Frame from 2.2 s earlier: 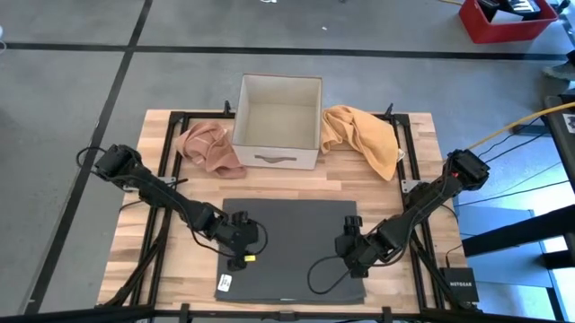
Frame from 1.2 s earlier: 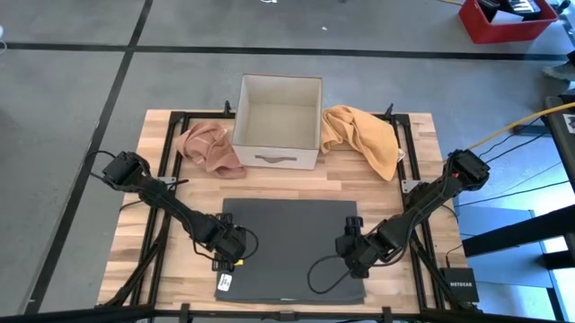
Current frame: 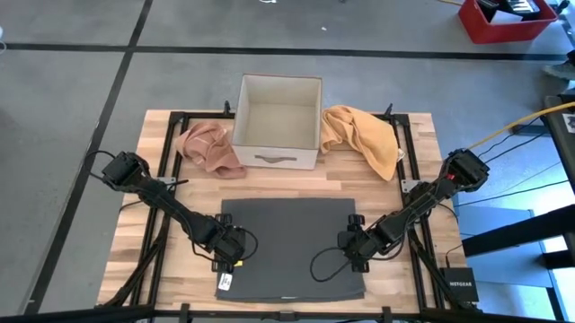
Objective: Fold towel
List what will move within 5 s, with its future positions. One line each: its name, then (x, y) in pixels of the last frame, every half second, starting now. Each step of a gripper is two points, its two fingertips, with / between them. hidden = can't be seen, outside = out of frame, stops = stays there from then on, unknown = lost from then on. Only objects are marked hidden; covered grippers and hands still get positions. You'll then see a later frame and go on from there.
dark gray towel: (290, 249) (287, 246) (286, 231) (286, 226) (287, 253) (287, 246) (287, 233) stops
robot's left gripper: (230, 238)/(229, 249) (221, 240)/(221, 240) (220, 225)/(220, 225) (215, 206)/(215, 207) (214, 251)/(214, 252) (214, 225)/(214, 225) (219, 211)/(220, 213) (226, 210)/(229, 220) (235, 224)/(237, 231) (269, 222)/(270, 230) (297, 221)/(296, 229)
robot's right gripper: (348, 253)/(348, 240) (350, 248)/(350, 247) (350, 233)/(350, 233) (351, 215)/(351, 215) (357, 247)/(357, 247) (351, 234)/(351, 234) (348, 220)/(349, 217) (344, 226)/(347, 213) (332, 244)/(333, 231) (348, 248)/(349, 234) (358, 247)/(365, 238)

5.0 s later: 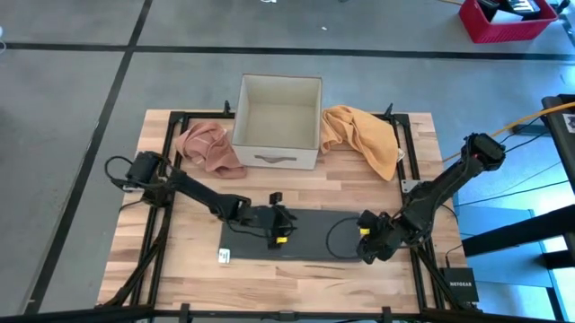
dark gray towel: (290, 234) (290, 234) (290, 234) (290, 234) (285, 234) (283, 233) (282, 232) (279, 231) (273, 230) stops
robot's left gripper: (297, 221)/(296, 229) (298, 226)/(297, 233) (294, 226)/(293, 233) (294, 225)/(293, 233) (294, 225)/(293, 233) (296, 226)/(296, 234) (315, 228)/(315, 235) (313, 224)/(313, 232) (307, 224)/(306, 232) (289, 227)/(289, 235) (301, 225)/(301, 233)
robot's right gripper: (358, 247)/(365, 238) (354, 243)/(365, 235) (349, 238)/(360, 231) (348, 236)/(358, 229) (344, 233)/(351, 228) (344, 227)/(345, 226) (344, 225)/(344, 225) (331, 228)/(331, 228) (321, 220)/(322, 220) (319, 219)/(319, 219) (302, 212)/(302, 212)

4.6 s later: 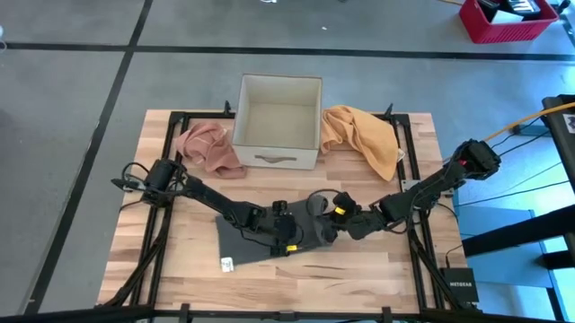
robot's left gripper: (293, 227)/(293, 234) (301, 227)/(301, 235) (272, 226)/(273, 234) (285, 226)/(286, 233) (285, 230)/(285, 237) (247, 233)/(248, 241) (254, 231)/(256, 238) (256, 231)/(258, 238) (233, 239)/(235, 247) (237, 234)/(239, 241) (236, 236)/(238, 243)
robot's right gripper: (316, 217)/(316, 217) (300, 212)/(300, 212) (301, 213)/(301, 213) (292, 213)/(292, 213) (283, 220)/(283, 220) (285, 220)/(285, 220) (277, 225)/(277, 225) (262, 232)/(262, 232) (261, 232)/(261, 232) (253, 234)/(253, 234) (251, 232)/(252, 231)

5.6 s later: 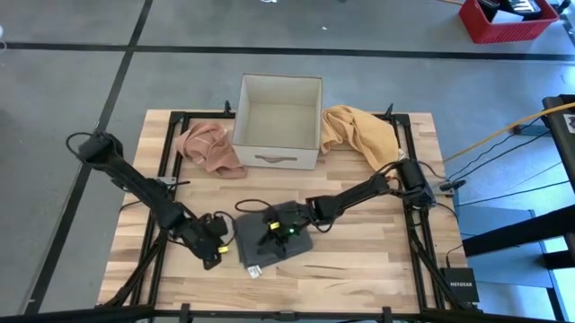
dark gray towel: (273, 235) (273, 235) (279, 236) (320, 236) (331, 237) (354, 242) (358, 243) (373, 242) (382, 238) stops
robot's left gripper: (224, 245)/(226, 252) (248, 214)/(250, 221) (240, 220)/(242, 226) (249, 234)/(250, 241) stops
robot's right gripper: (257, 252)/(258, 245) (271, 247)/(272, 236) (282, 252)/(283, 241) (338, 245)/(338, 234) (309, 249)/(311, 239) (365, 265)/(365, 254) (333, 249)/(334, 237) (370, 246)/(369, 235) (368, 230)/(369, 218) (357, 160)/(363, 151) (360, 157)/(367, 150)

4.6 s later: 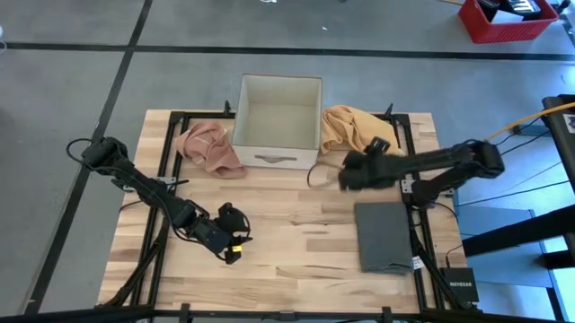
orange towel: (362, 136) (362, 136) (361, 137) (356, 146) (346, 171) (328, 189) (317, 194) (309, 203) (308, 214) (313, 223) (316, 233)
robot's left gripper: (251, 231)/(252, 239) (251, 230)/(252, 238) (251, 230)/(252, 237) (251, 228)/(253, 236) (260, 224)/(261, 232) (282, 210)/(282, 220) (275, 214)/(276, 223) (273, 220)/(274, 229) (272, 209)/(272, 218) (281, 236)/(280, 245) (302, 237)/(301, 245)
robot's right gripper: (359, 159)/(365, 150) (362, 157)/(369, 150) (369, 160)/(370, 159) (354, 158)/(354, 157) (332, 188)/(332, 188) (317, 176)/(317, 176) (329, 130)/(329, 130) (307, 150)/(307, 150) (324, 244)/(323, 244) (328, 285)/(328, 285) (338, 300)/(338, 300)

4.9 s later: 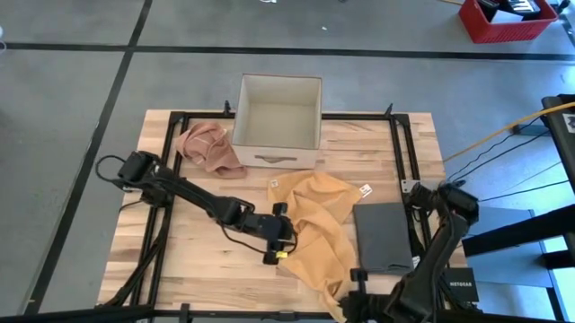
orange towel: (316, 233) (316, 233) (316, 233) (316, 233) (314, 229) (305, 223) (296, 223) stops
robot's left gripper: (298, 235)/(296, 244) (318, 230)/(316, 238) (323, 236)/(321, 243) (324, 238)/(322, 244) (310, 231)/(309, 231) (252, 218)/(252, 218) (224, 232)/(224, 232) (219, 232)/(219, 232) stops
robot's right gripper: (338, 302)/(338, 302) (334, 295)/(334, 295) (332, 294)/(332, 294) (332, 293)/(332, 293) (332, 291)/(333, 291) (329, 243)/(329, 243) (337, 246)/(339, 238) (335, 263)/(338, 250) (331, 260)/(334, 250) (329, 264)/(330, 256) (329, 260)/(329, 260)

